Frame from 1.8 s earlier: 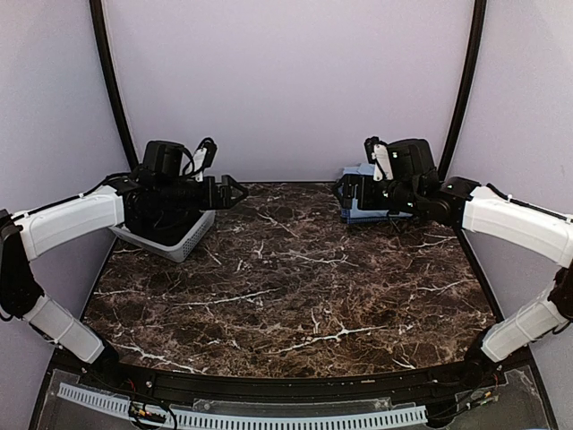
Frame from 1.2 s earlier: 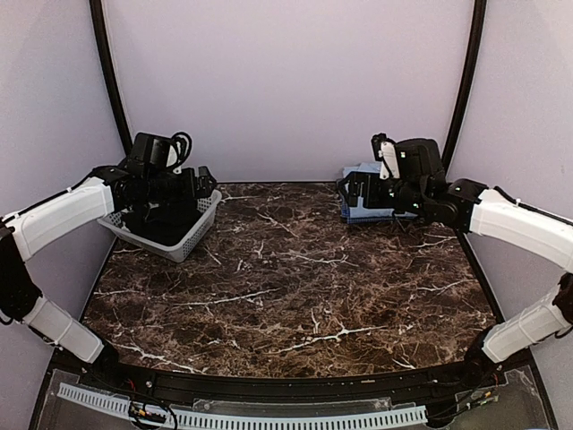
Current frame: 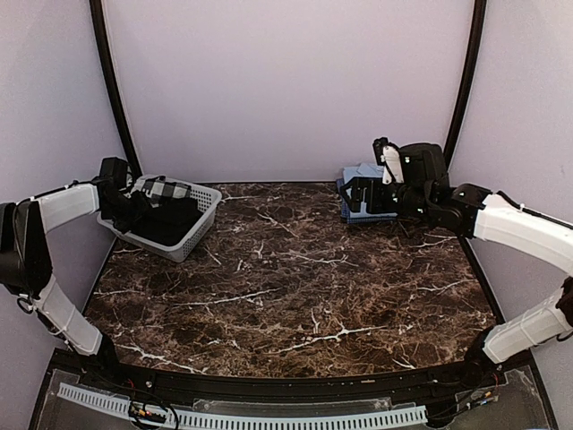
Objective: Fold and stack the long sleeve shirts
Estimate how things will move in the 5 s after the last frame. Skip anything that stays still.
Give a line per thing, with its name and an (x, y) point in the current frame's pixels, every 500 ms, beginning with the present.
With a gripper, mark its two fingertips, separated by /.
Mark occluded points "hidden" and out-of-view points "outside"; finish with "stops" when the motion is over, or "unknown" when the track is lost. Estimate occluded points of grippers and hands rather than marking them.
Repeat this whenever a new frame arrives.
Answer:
black long sleeve shirt: (163, 221) (163, 206) (164, 188) (208, 169) (248, 228) (263, 246) (277, 262) (288, 274) (289, 273) (293, 272) (295, 271)
robot's left gripper: (136, 224)/(153, 211) (150, 203)/(151, 202) (164, 153)/(165, 152) (202, 121)/(202, 120) (249, 181)/(249, 181) (289, 248)/(299, 241) (290, 234)/(301, 223) (291, 231)/(302, 220) (292, 229)/(303, 218) (289, 229)/(301, 218) (279, 223)/(292, 214)
robot's right gripper: (341, 190)/(374, 190) (341, 192)/(373, 192) (337, 193)/(370, 192) (337, 189)/(370, 189) (333, 192)/(364, 191) (320, 218)/(349, 215) (309, 261)/(335, 249) (311, 283)/(338, 268) (325, 269)/(355, 258) (340, 255)/(371, 252) (336, 254)/(363, 252)

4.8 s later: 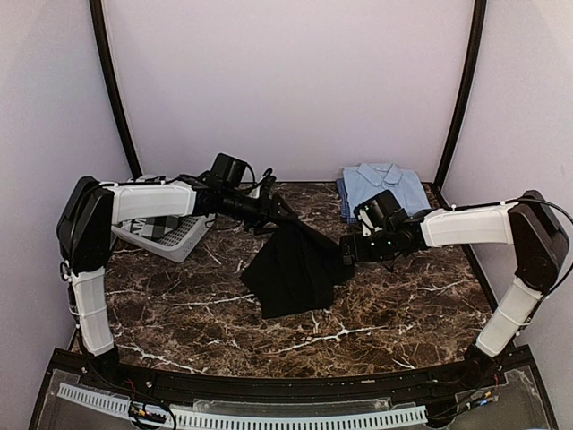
black long sleeve shirt: (295, 271) (295, 271) (295, 271) (299, 264) (315, 220) (364, 225) (366, 240) (332, 262) stops
robot's left gripper: (284, 228)/(296, 218) (270, 229)/(285, 221) (278, 272)/(292, 268) (292, 273)/(293, 273) (300, 198)/(300, 198) (351, 184)/(351, 185) (242, 266)/(250, 260) (246, 242)/(256, 236) (311, 263)/(323, 262) (307, 295)/(318, 297) (292, 317)/(302, 321)
robot's right gripper: (339, 254)/(369, 252) (336, 257)/(354, 256) (338, 257)/(341, 257) (345, 248)/(346, 248) (385, 171)/(386, 171) (419, 105)/(419, 105) (321, 167)/(338, 162) (341, 209)/(365, 203) (405, 233)/(430, 238) (426, 235)/(450, 245) (427, 247)/(450, 256)

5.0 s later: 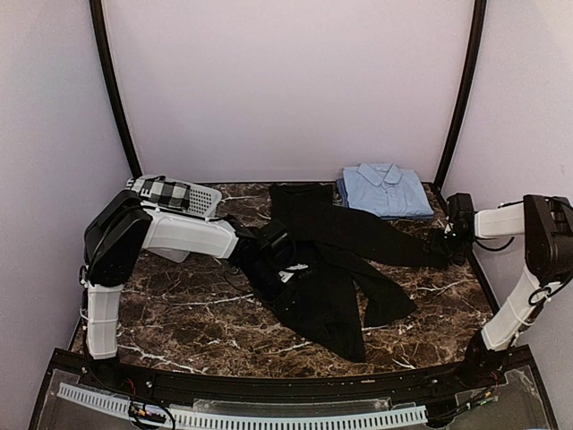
black long sleeve shirt: (329, 263) (329, 264) (324, 264) (316, 270) (313, 271) (312, 270) (310, 265) (304, 261) (300, 259) stops
robot's left gripper: (291, 318)/(301, 322) (284, 318)/(293, 322) (296, 277)/(308, 282) (313, 233)/(334, 236) (309, 224)/(331, 222) (314, 217)/(315, 217) (260, 172)/(261, 171) (224, 154)/(225, 154) (207, 147)/(208, 147) (195, 144)/(196, 144) (179, 134)/(179, 134)
robot's right gripper: (427, 247)/(450, 257) (432, 251)/(439, 253) (414, 224)/(414, 224) (348, 202)/(348, 202) (306, 200)/(306, 200) (303, 197)/(303, 197) (314, 185)/(327, 192) (337, 223)/(358, 222) (329, 253)/(350, 249) (322, 252)/(337, 247) (321, 256)/(338, 250)

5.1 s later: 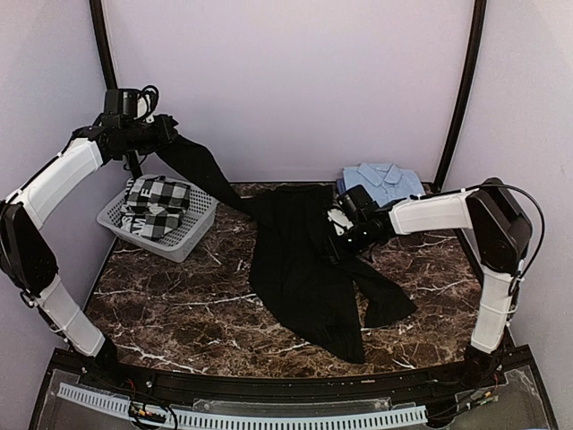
robot's left gripper: (176, 134)/(177, 133) (160, 135)/(161, 134) (141, 138)/(142, 137) (128, 143)/(129, 143) (177, 157)/(178, 157) (211, 219)/(212, 218) (203, 280)/(204, 280) (196, 282)/(202, 280) (211, 253)/(217, 249) (249, 244)/(256, 241) (273, 260)/(280, 258)
robot's right gripper: (321, 258)/(338, 252) (338, 248)/(338, 248) (387, 220)/(387, 220) (409, 220)/(409, 220) (400, 213)/(412, 215) (363, 214)/(383, 213) (316, 257)/(334, 250) (311, 281)/(328, 273) (313, 295)/(324, 289) (312, 297)/(312, 297) (282, 327)/(286, 322)

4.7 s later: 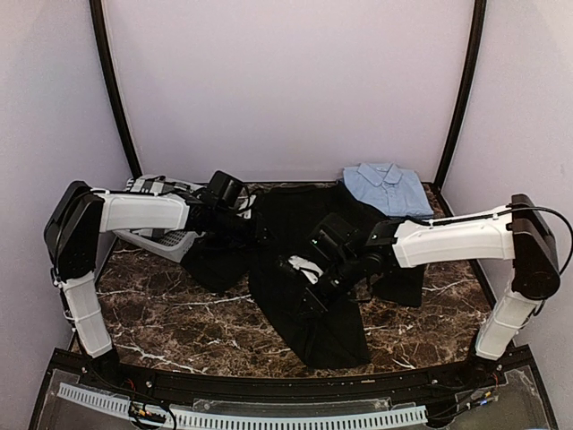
robot's left gripper: (271, 245)/(278, 243) (264, 276)/(272, 275) (236, 292)/(244, 292) (234, 283)/(242, 283) (245, 262)/(253, 262) (261, 255)/(268, 254) (267, 257)/(274, 256) (271, 265)/(279, 264) (282, 301)/(289, 302) (267, 352)/(274, 354) (262, 346)/(270, 347)
robot's right gripper: (295, 317)/(295, 317) (281, 316)/(292, 306) (305, 301)/(320, 294) (333, 323)/(349, 315) (342, 330)/(347, 327) (376, 321)/(376, 321) (408, 315)/(412, 317) (379, 290)/(395, 295) (325, 295)/(339, 295) (307, 333)/(321, 329) (286, 339)/(299, 333)

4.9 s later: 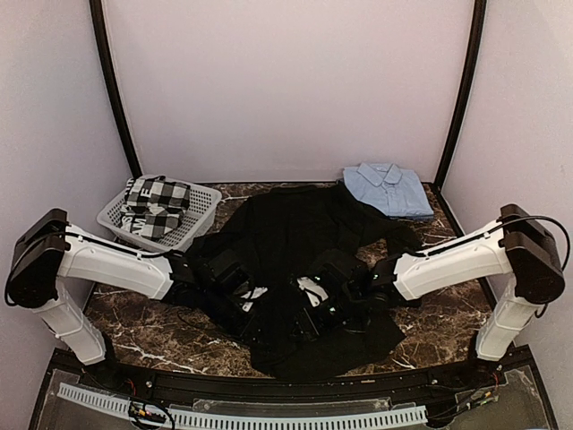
black long sleeve shirt: (305, 273) (305, 274) (302, 278) (299, 279) (299, 279) (302, 284) (302, 288) (302, 288) (299, 289) (293, 291) (288, 291)
robot's left gripper: (263, 346)/(270, 347) (250, 327)/(258, 328) (223, 266)/(231, 265) (244, 255)/(249, 253) (229, 254)/(233, 252) (212, 259)/(217, 258) (213, 259)/(217, 258) (234, 238)/(240, 237) (241, 267)/(247, 266) (217, 274)/(223, 273) (207, 273)/(212, 273)
robot's right gripper: (288, 338)/(302, 332) (279, 343)/(280, 343) (230, 349)/(230, 349) (236, 338)/(250, 330) (296, 292)/(313, 291) (314, 300)/(332, 298) (317, 286)/(337, 285) (340, 246)/(359, 249) (344, 231)/(357, 235) (342, 231)/(354, 234) (354, 236)/(367, 239)

